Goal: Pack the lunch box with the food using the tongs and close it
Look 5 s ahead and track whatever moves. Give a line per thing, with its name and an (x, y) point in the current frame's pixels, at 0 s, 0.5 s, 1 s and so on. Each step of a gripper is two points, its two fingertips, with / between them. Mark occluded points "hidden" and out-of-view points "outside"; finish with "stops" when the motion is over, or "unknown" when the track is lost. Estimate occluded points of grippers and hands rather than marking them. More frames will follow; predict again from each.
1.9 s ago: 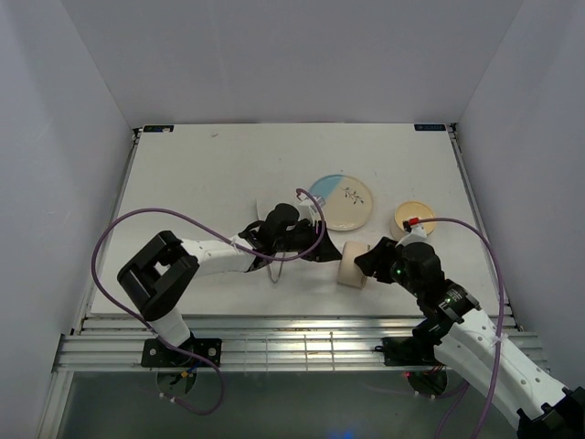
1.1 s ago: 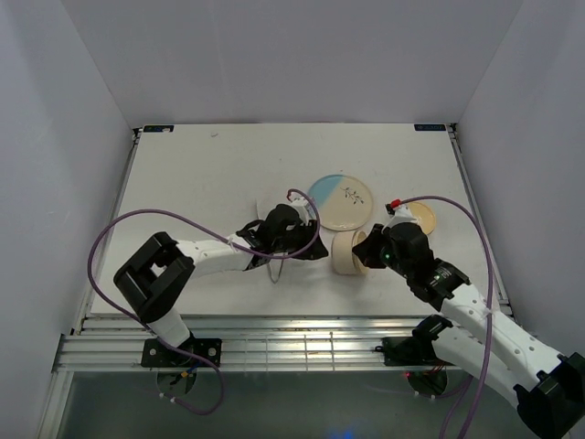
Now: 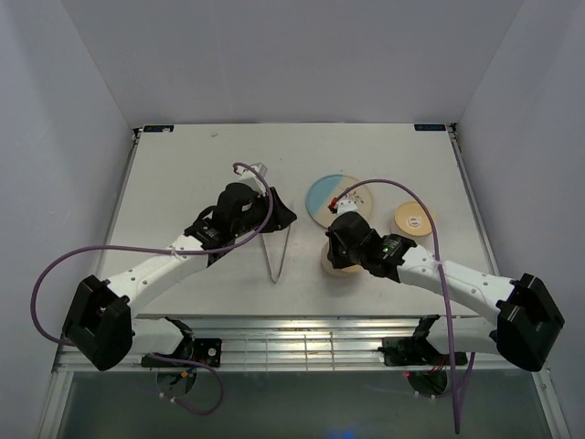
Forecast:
round tan lidded container: (343, 256) (352, 264) stops
round tan lidded container: (413, 223) (413, 223) (413, 223) (413, 223) (413, 223) (413, 223) (412, 222) (410, 221) (407, 220) (401, 220) (395, 223)
robot's left gripper: (284, 216)/(295, 215) (282, 215)/(293, 214) (337, 177)/(352, 179) (370, 203)/(384, 206) (385, 207)/(397, 211) (390, 208)/(402, 211) (389, 216)/(401, 219) (389, 213)/(400, 215) (391, 207)/(396, 208) (383, 208)/(388, 209) (377, 213)/(381, 213)
robot's right gripper: (330, 256)/(330, 256) (331, 263)/(348, 258) (407, 204)/(430, 213) (434, 222)/(450, 235) (431, 219)/(443, 229) (428, 222)/(436, 229) (427, 222)/(433, 228) (425, 219)/(434, 228) (429, 217)/(431, 219) (421, 218)/(422, 219) (414, 221)/(415, 222)

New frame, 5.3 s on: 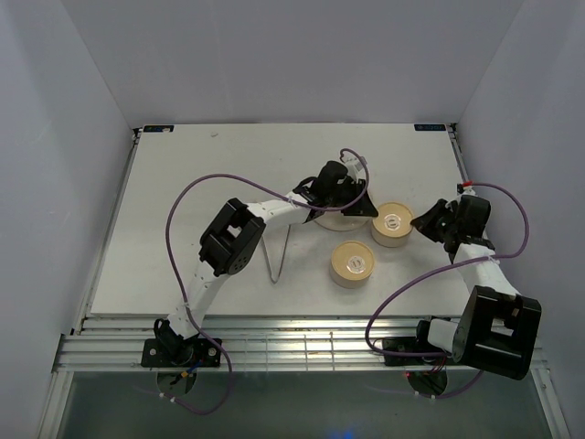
round tan lidded container: (392, 224) (389, 221) (382, 217) (375, 215) (377, 222) stops
robot's left gripper: (374, 215)/(378, 215) (372, 210)/(376, 211) (369, 204)/(372, 204) (373, 197)/(375, 198) (379, 223)/(380, 224) (379, 227)/(379, 227) (357, 201)/(373, 202) (353, 214)/(369, 216) (361, 213)/(369, 214) stops
robot's right gripper: (412, 221)/(414, 222) (410, 218)/(412, 219) (406, 216)/(407, 216) (392, 225)/(392, 226) (391, 222)/(391, 222) (393, 217)/(398, 219) (395, 211)/(416, 222) (385, 221)/(404, 233) (389, 224)/(397, 230) (395, 224)/(400, 227) (396, 227)/(400, 229)

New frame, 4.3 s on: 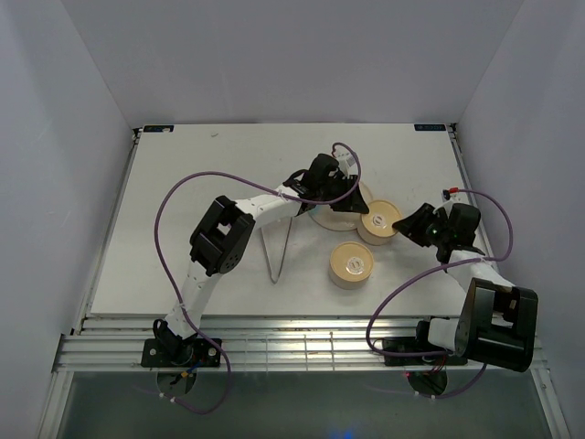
round tan lidded container: (379, 222) (380, 222) (380, 221) (381, 218) (382, 214) (383, 213) (384, 217) (384, 233) (393, 235) (395, 238) (396, 239)
robot's left gripper: (362, 211)/(369, 212) (364, 210)/(368, 211) (364, 210)/(368, 210) (364, 208)/(368, 208) (374, 193)/(376, 193) (374, 197)/(375, 197) (374, 198)/(375, 198) (368, 218)/(369, 218) (374, 222)/(376, 222) (375, 231)/(388, 231) (378, 228)/(389, 229)
robot's right gripper: (394, 224)/(399, 227) (396, 225)/(400, 228) (397, 227)/(400, 228) (397, 226)/(400, 227) (394, 225)/(396, 226) (396, 227)/(397, 228) (397, 229)/(398, 229) (402, 231)/(403, 231) (408, 227)/(415, 232) (405, 227)/(421, 238) (403, 234)/(419, 247)

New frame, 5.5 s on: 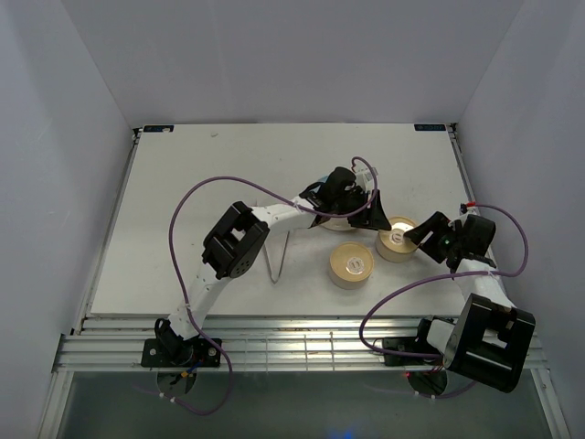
round tan lidded container: (398, 240) (399, 239) (399, 237) (399, 236) (398, 235) (397, 235) (394, 232) (392, 230) (387, 230) stops
robot's left gripper: (378, 229)/(391, 229) (376, 233)/(393, 233) (379, 232)/(386, 232) (379, 230)/(385, 230) (379, 229)/(384, 229) (378, 230)/(382, 230) (377, 230)/(381, 229) (374, 223)/(378, 222) (370, 223)/(373, 223) (364, 233)/(366, 233) (365, 241)/(368, 241)
robot's right gripper: (406, 233)/(420, 244) (406, 234)/(422, 248) (416, 235)/(421, 240) (417, 235)/(420, 238) (418, 235)/(420, 237) (416, 237)/(418, 238) (416, 234)/(418, 235) (413, 230)/(414, 231) (410, 227)/(411, 228) (406, 219)/(406, 219) (403, 215)/(403, 216)

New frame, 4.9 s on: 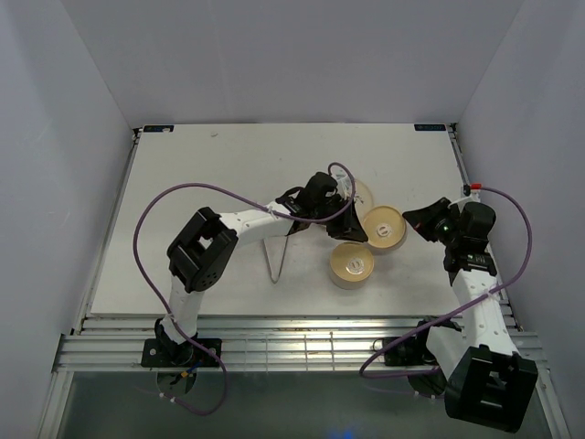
robot's left gripper: (365, 240)/(368, 239) (380, 235)/(382, 235) (373, 235)/(375, 235) (312, 243)/(336, 246) (311, 259)/(334, 260) (325, 255)/(342, 255) (330, 251)/(333, 251) stops
robot's right gripper: (403, 214)/(403, 214) (393, 228)/(393, 228) (390, 229)/(398, 234) (375, 246)/(394, 253) (357, 264)/(376, 272) (358, 260)/(376, 268) (360, 260)/(378, 268) (358, 259)/(375, 268) (356, 261)/(371, 272) stops

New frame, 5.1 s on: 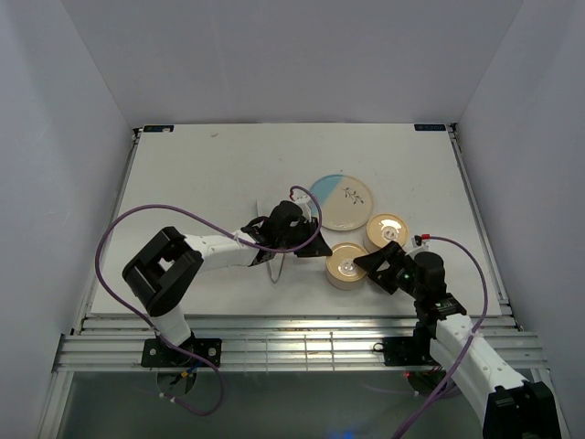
robot's left gripper: (328, 253)/(330, 253) (328, 253)/(330, 253) (328, 252)/(330, 252) (328, 251)/(330, 250) (328, 250)/(330, 250) (328, 248)/(330, 248) (328, 244)/(329, 244) (329, 243)/(331, 243) (330, 245)/(332, 245) (325, 251)/(337, 251) (317, 237)/(341, 238)
robot's right gripper: (355, 259)/(368, 273) (353, 260)/(366, 274) (351, 256)/(364, 270) (351, 254)/(364, 269) (351, 256)/(364, 270) (352, 254)/(364, 267) (354, 252)/(365, 264) (354, 252)/(364, 264) (354, 255)/(364, 267) (355, 255)/(364, 264) (351, 255)/(359, 263)

